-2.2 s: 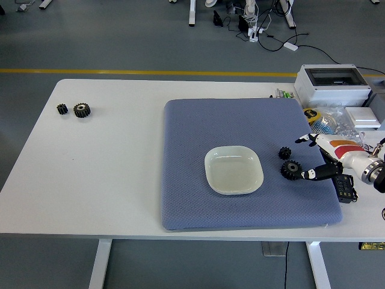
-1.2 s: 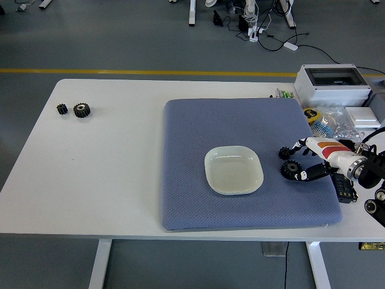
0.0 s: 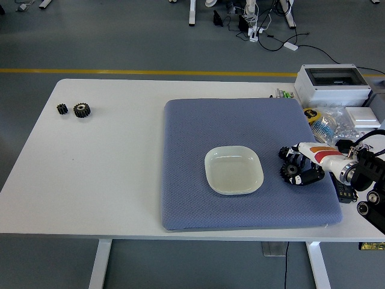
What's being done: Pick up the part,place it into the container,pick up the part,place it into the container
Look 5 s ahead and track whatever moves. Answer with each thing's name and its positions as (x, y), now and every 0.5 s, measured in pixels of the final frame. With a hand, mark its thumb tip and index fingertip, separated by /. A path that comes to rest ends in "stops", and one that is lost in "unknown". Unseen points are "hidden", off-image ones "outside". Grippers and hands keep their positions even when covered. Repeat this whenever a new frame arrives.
large black gear: (291, 171) (291, 168) (277, 152) (235, 160) (224, 164) (227, 167) (225, 167) (220, 162) (217, 157) stops
white and black robot hand: (286, 180)/(286, 161) (286, 175)/(286, 158) (271, 161)/(270, 144) (231, 170)/(228, 152) (223, 174)/(221, 155) (228, 175)/(225, 157) (229, 171)/(225, 149) (253, 160)/(250, 137) (281, 154)/(281, 132) (281, 160)/(281, 140) (281, 162)/(281, 145)

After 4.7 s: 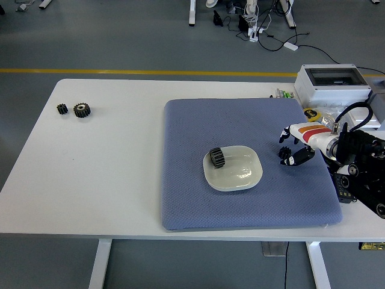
small black gear: (285, 153) (285, 153) (285, 153) (286, 154) (287, 155) (288, 152) (273, 134) (235, 137) (215, 146) (209, 149) (211, 153)
white and black robot hand: (281, 163)/(280, 143) (281, 162)/(281, 147) (282, 161)/(283, 149) (284, 161)/(286, 149) (285, 160)/(288, 149) (285, 156)/(289, 146) (271, 140)/(274, 129) (233, 144)/(235, 131) (213, 154)/(214, 141) (208, 156)/(209, 143) (209, 159)/(211, 147)

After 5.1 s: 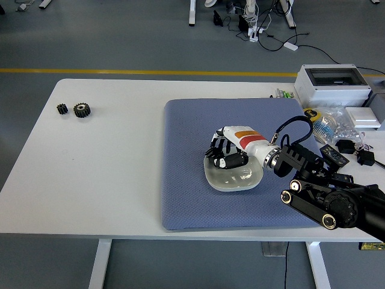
large black gear: (218, 158) (221, 158) (223, 157) (227, 157) (229, 158) (232, 161) stops
small black gear: (212, 154) (221, 152) (224, 151) (229, 155) (227, 163) (220, 170) stops
white and black robot hand: (210, 160)/(212, 148) (218, 159)/(220, 147) (223, 158)/(225, 146) (228, 163)/(230, 150) (232, 162)/(232, 142) (234, 154)/(232, 120) (273, 95)/(285, 60) (338, 72)/(322, 62) (374, 96)/(362, 84) (381, 103)/(369, 89) (384, 100)/(374, 86)

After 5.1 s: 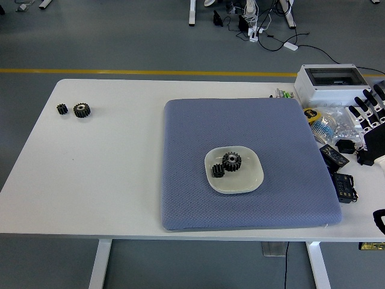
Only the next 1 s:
white and black robot hand: (384, 99)/(375, 85) (384, 96)/(378, 84) (384, 92)/(384, 78)

